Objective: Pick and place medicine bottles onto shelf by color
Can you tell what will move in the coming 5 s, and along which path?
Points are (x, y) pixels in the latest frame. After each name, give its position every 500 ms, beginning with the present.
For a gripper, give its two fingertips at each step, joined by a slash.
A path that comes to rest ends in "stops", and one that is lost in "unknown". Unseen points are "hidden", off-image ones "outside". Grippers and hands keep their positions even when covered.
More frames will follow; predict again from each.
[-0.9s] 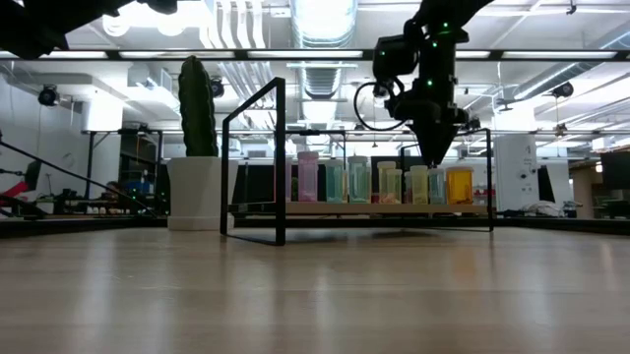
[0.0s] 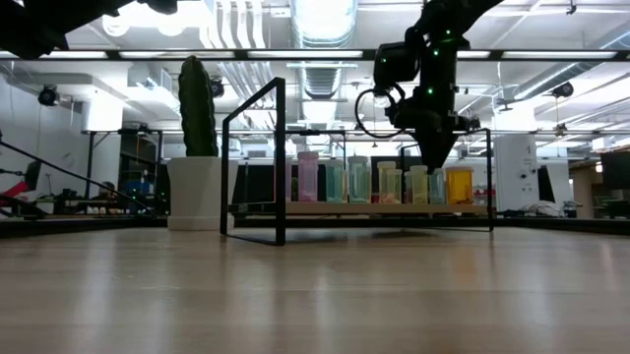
robot's left gripper: outside outside outside outside outside (133, 12)/(133, 12) (133, 36)/(133, 36) (134, 46)/(134, 46) stops
robot's right gripper: (431, 173)/(436, 172) (432, 172)/(437, 172) (428, 167)/(436, 166) (383, 73)/(383, 81) (419, 13)/(413, 18) (459, 18)/(452, 22) (477, 29)/(470, 33) (481, 25)/(474, 30) (479, 33)/(473, 38) (469, 91)/(467, 92) (468, 97)/(466, 100)

